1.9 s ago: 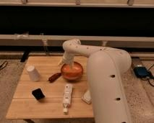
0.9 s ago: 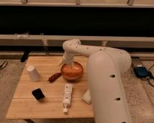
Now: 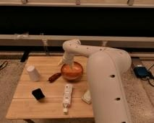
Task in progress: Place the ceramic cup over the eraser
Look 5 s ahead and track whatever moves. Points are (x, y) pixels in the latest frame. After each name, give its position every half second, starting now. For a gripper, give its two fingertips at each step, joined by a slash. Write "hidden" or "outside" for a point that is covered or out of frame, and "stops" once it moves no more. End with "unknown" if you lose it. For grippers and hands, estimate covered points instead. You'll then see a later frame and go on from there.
robot's right gripper: (58, 67)/(72, 70) (58, 67)/(72, 70) (54, 64)/(68, 65) (47, 65)/(61, 65) (40, 68)/(55, 66) (35, 66)/(50, 63) (31, 67)/(46, 63) (27, 72)/(42, 66) (24, 74)/(39, 67) (23, 76)/(38, 68) (23, 78)/(37, 68)

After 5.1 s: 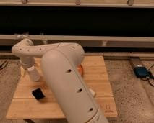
white cup: (33, 73) (34, 73) (35, 73) (37, 71) (39, 71) (39, 75) (39, 78) (39, 82) (39, 87) (38, 90) (36, 91)
robot's right gripper: (23, 77)/(37, 67) (25, 74)/(38, 65) (31, 74)/(36, 69) (35, 69)/(35, 68) (39, 66)/(40, 66) (37, 74)/(38, 73) (37, 74)/(38, 74) (37, 79)/(38, 78) (38, 83)/(39, 82) (36, 86)/(37, 85) (34, 87)/(35, 86)

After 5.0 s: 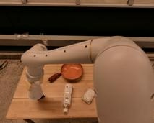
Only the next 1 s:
white cup: (36, 91) (38, 93) (39, 91)
robot's right gripper: (34, 87)/(35, 86) (31, 94)/(40, 86) (29, 95)/(44, 82)

